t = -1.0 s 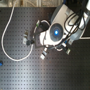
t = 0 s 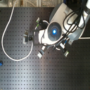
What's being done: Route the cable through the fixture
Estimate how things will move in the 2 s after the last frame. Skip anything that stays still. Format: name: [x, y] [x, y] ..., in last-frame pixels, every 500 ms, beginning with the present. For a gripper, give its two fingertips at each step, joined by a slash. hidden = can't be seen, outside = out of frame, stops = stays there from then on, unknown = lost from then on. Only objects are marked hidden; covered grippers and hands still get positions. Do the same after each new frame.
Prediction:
robot gripper: [50, 36]/[52, 35] [49, 36]/[52, 35] [50, 37]/[52, 37] [49, 36]/[52, 36] [48, 34]/[50, 34]

